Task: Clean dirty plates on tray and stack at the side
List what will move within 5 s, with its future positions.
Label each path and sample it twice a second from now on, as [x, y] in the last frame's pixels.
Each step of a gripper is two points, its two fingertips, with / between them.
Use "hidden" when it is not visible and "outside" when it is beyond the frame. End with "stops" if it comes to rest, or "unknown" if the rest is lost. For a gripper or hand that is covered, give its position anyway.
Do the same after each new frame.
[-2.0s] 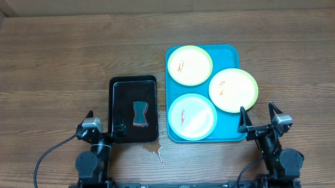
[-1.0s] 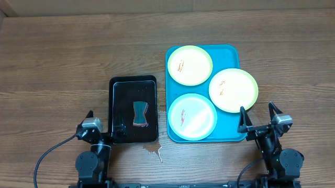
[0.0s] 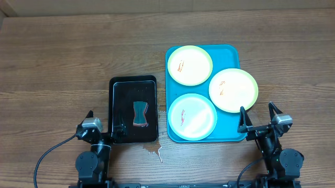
robot's left gripper: [92, 113]/[118, 109] [92, 113]/[118, 109] [93, 112]/[119, 109] [96, 108]/[123, 109] [90, 105]/[119, 101] [104, 105]/[130, 100] [114, 108]/[138, 105] [119, 108]/[138, 106] [132, 108]/[144, 107] [140, 112]/[140, 112] [131, 119]/[143, 117]
robot's right gripper: [242, 108]/[269, 103] [242, 108]/[269, 103] [241, 108]/[268, 103] [235, 112]/[262, 101] [242, 95]/[269, 92] [229, 98]/[245, 101] [215, 116]/[226, 117] [219, 115]/[219, 115] stops

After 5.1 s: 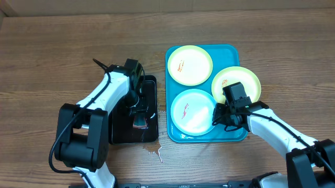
green and orange sponge: [140, 116] [139, 118] [133, 104] [163, 101] [191, 101] [183, 108] [183, 110] [182, 113] [193, 110] [200, 111] [187, 109]
robot's left gripper: [132, 117]/[142, 116] [137, 118]/[138, 118] [132, 102]/[132, 102] [163, 94]/[163, 94] [193, 106]/[193, 106] [179, 105]/[179, 105] [197, 111]/[197, 111] [181, 115]/[181, 115] [193, 105]/[194, 105] [207, 112]/[207, 112] [175, 106]/[175, 106]

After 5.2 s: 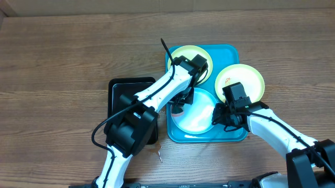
light blue plate: [194, 111] [194, 111] [194, 111] [197, 104] [168, 105] [144, 105] [141, 101] [138, 101] [137, 103] [174, 99] [235, 92]
green and orange sponge: [178, 105] [145, 89] [137, 108] [137, 115] [137, 115] [137, 115] [137, 115] hidden hidden hidden hidden
robot's left gripper: [175, 103]/[175, 103] [149, 84]/[149, 84] [134, 110]/[134, 110] [121, 107]/[136, 103] [79, 88]/[105, 73] [71, 95]/[98, 79] stops
robot's right gripper: [220, 116]/[220, 116] [220, 117]/[220, 117] [220, 117]/[220, 117] [224, 113]/[225, 113] [195, 91]/[195, 91] [170, 99]/[170, 99] [168, 98]/[168, 98] [160, 104]/[160, 104] [160, 103]/[160, 103] [169, 91]/[169, 91] [240, 59]/[240, 59]

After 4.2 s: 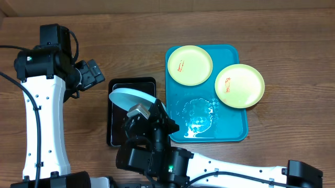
light blue plate: [137, 103] [198, 96] [259, 90] [299, 89] [279, 91] [275, 91] stops
yellow-green plate: [240, 86] [240, 86] [240, 86] [240, 86] [238, 87] [237, 87] [238, 87] [216, 95] [203, 110] stops
robot's left gripper: [70, 95]/[97, 79] [70, 95]/[97, 79] [70, 95]/[97, 79] [70, 95]/[97, 79] [70, 95]/[97, 79] [70, 95]/[97, 79] [70, 95]/[97, 79] [70, 95]/[97, 79] [72, 83]/[98, 67] [113, 94]/[135, 86] [128, 113]/[141, 110]
robot's right gripper: [160, 103]/[160, 103] [181, 77]/[181, 77] [299, 72]/[299, 72] [310, 109]/[310, 109] [282, 103]/[290, 112] [257, 84]/[271, 91] [261, 100]/[261, 100] [232, 102]/[232, 102] [225, 113]/[234, 114] [225, 95]/[235, 96] [225, 102]/[235, 102]

